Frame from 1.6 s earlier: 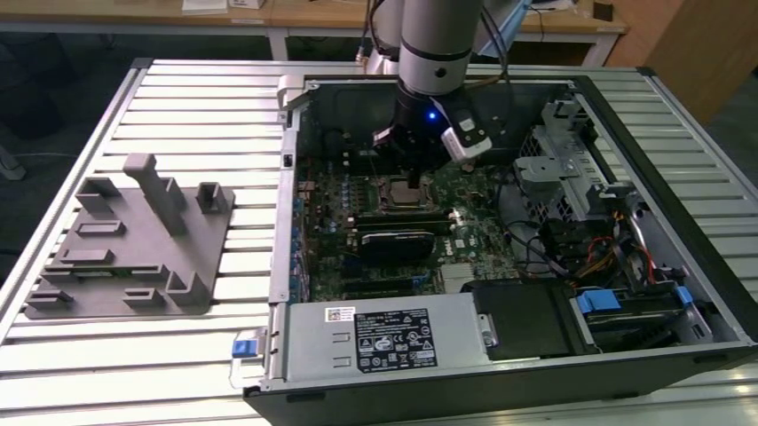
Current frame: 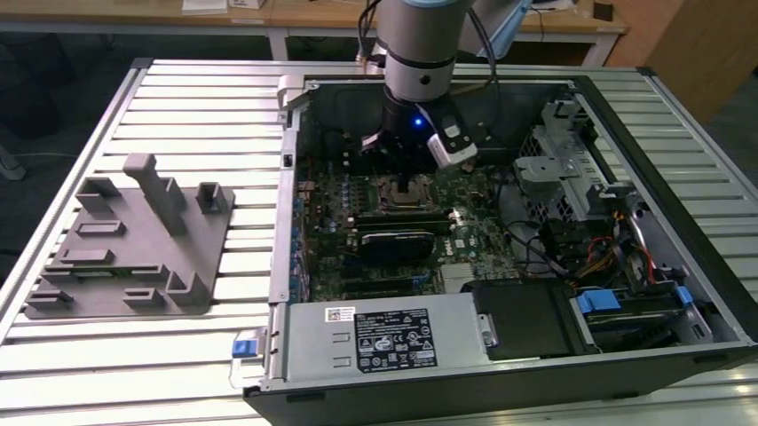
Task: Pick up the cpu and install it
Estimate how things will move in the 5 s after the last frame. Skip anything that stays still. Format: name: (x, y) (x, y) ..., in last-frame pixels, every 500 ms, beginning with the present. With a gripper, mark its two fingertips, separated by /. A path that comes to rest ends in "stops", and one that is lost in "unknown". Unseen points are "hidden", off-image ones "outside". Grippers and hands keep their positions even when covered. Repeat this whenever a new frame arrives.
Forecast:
gripper: (402, 188)/(401, 188) (398, 190)/(398, 190) (394, 190)/(394, 190) (391, 192)/(390, 192) (388, 193)/(387, 193) stops

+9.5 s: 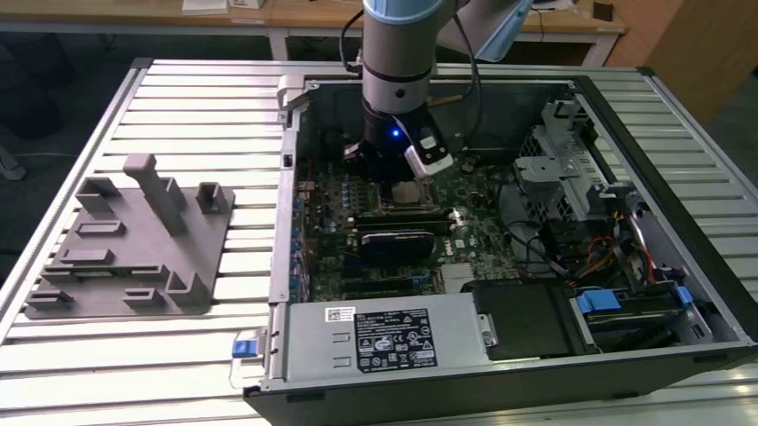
gripper: (385, 196)/(384, 196) (385, 196)/(384, 196) (384, 196)/(384, 196) (384, 196)/(383, 196) (384, 195)/(383, 195) (384, 192)/(384, 192) (385, 189)/(384, 189) (385, 185)/(385, 185) (386, 181)/(385, 181) stops

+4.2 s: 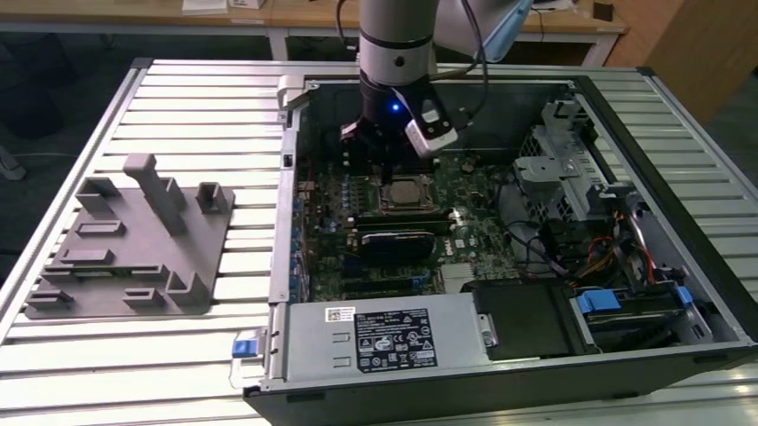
gripper: (386, 180)/(385, 180) (386, 178)/(386, 178) (386, 178)/(386, 178) (388, 178)/(387, 178) (391, 178)/(391, 178) (396, 178)/(395, 178) (401, 178)/(401, 178) (406, 178)/(405, 178) stops

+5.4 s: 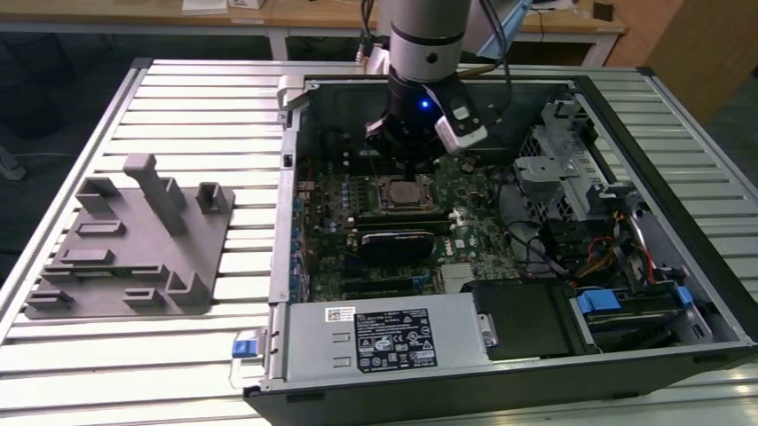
gripper: (408, 178)/(407, 178) (404, 178)/(404, 178) (399, 178)/(398, 178) (393, 178)/(392, 178) (387, 178)/(387, 178) (383, 178)/(383, 178) (377, 178)/(377, 178) (371, 178)/(371, 178) (368, 178)/(368, 178) stops

